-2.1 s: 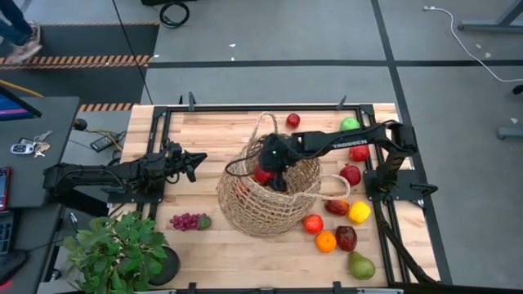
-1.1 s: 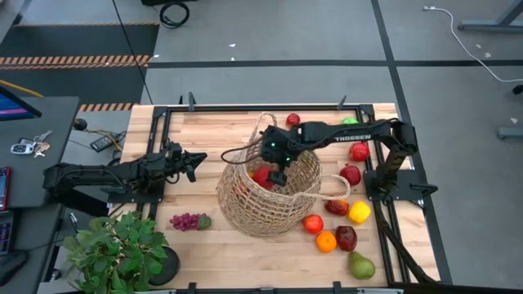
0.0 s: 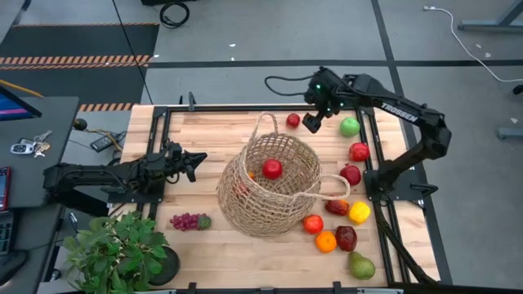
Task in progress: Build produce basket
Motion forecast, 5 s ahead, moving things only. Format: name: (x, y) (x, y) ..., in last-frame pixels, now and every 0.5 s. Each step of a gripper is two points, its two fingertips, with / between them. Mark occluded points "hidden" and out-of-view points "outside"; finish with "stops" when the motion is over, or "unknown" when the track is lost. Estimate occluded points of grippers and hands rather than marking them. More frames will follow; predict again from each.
light green cucumber: hidden hidden hidden hidden hidden hidden hidden hidden hidden (302, 125) (302, 87)
robot's right gripper: (304, 124)/(315, 110) (302, 137)/(317, 129) (295, 145)/(309, 136) (293, 147)/(306, 138) (291, 143)/(304, 137) (292, 146)/(304, 138) (296, 149)/(309, 141) (299, 148)/(308, 143) (300, 143)/(307, 139) (295, 111)/(302, 109) (298, 74)/(303, 74)

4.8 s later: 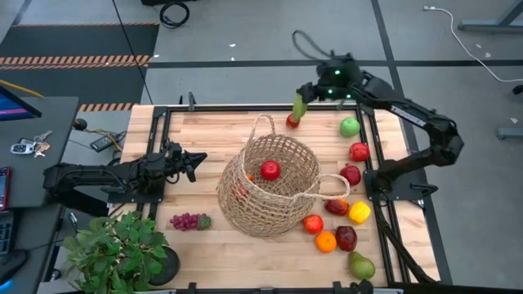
light green cucumber: (300, 105) (305, 60) (307, 55) (290, 85) (280, 110) (278, 128) (276, 145) (280, 159) (286, 172) (292, 184) (293, 187)
robot's right gripper: (296, 90)/(302, 89) (310, 44)/(313, 44) (314, 39)/(315, 39) (292, 71)/(294, 65) (270, 95)/(272, 87) (261, 131)/(264, 122) (269, 157)/(271, 147) (277, 168)/(280, 159) (277, 174)/(280, 162) (281, 152)/(288, 138) (313, 120)/(324, 110)

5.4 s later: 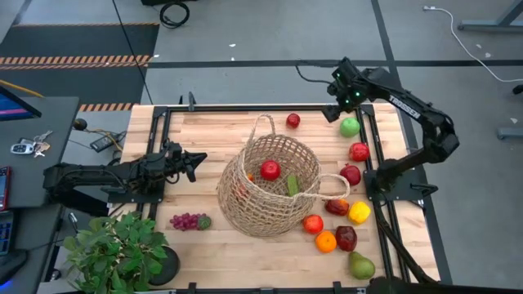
red and yellow apple: (293, 121) (293, 121) (293, 121) (293, 121) (293, 121) (293, 121) (293, 122) (290, 120) (285, 112) (279, 104) (282, 112)
robot's right gripper: (326, 118)/(339, 111) (335, 125)/(351, 116) (335, 125)/(352, 116) (296, 110)/(310, 103) (285, 119)/(294, 109) (288, 127)/(296, 115) (291, 127)/(297, 118) (287, 122)/(292, 114) (283, 104)/(284, 99) (284, 95)/(280, 96) (272, 117)/(268, 118)

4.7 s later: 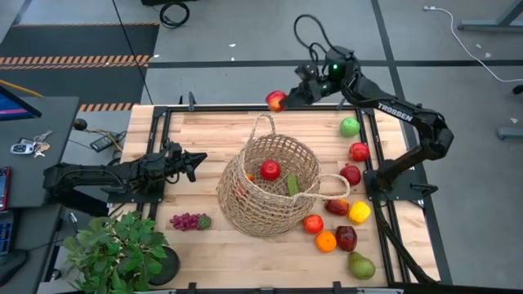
red and yellow apple: (277, 101) (285, 118) (293, 136) (297, 151) (284, 156) (271, 162) (266, 181) (266, 187) (272, 187) (279, 186) (284, 185)
robot's right gripper: (279, 104)/(275, 105) (270, 129)/(267, 130) (289, 145)/(288, 142) (297, 159)/(300, 146) (286, 166)/(289, 151) (268, 172)/(272, 158) (264, 190)/(265, 174) (266, 198)/(264, 182) (269, 200)/(267, 180) (270, 173)/(271, 152) (274, 154)/(279, 134)

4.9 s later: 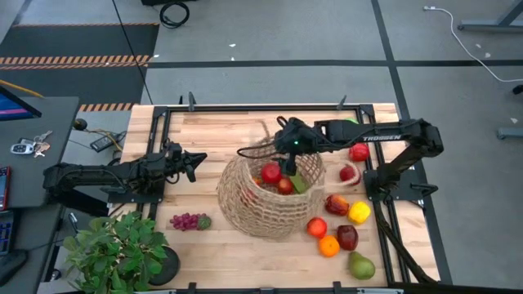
robot's right gripper: (273, 158)/(277, 138) (298, 133)/(306, 115) (326, 131)/(336, 117) (319, 157)/(315, 139) (316, 218)/(312, 198) (321, 253)/(325, 234) (331, 267)/(336, 246) (329, 259)/(333, 235) (329, 253)/(333, 230) (329, 257)/(332, 238) (321, 275)/(323, 255)

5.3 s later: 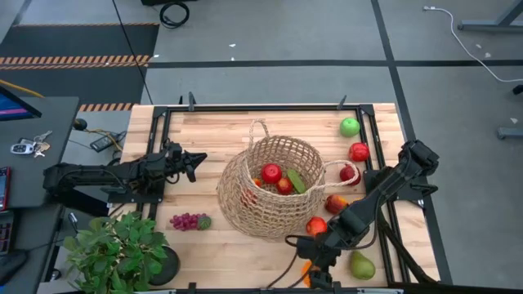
orange: (313, 274) (302, 227) (292, 180) (281, 134) (282, 114) (282, 94) (284, 97) (285, 134) (285, 161) (283, 167) (282, 168)
robot's right gripper: (311, 289)/(314, 269) (279, 268)/(276, 249) (270, 209)/(260, 193) (287, 144)/(264, 130) (288, 98)/(267, 85) (261, 93)/(272, 71) (277, 103)/(290, 77) (283, 153)/(285, 130) (283, 169)/(283, 149) (281, 174)/(281, 155) (282, 177)/(283, 156)

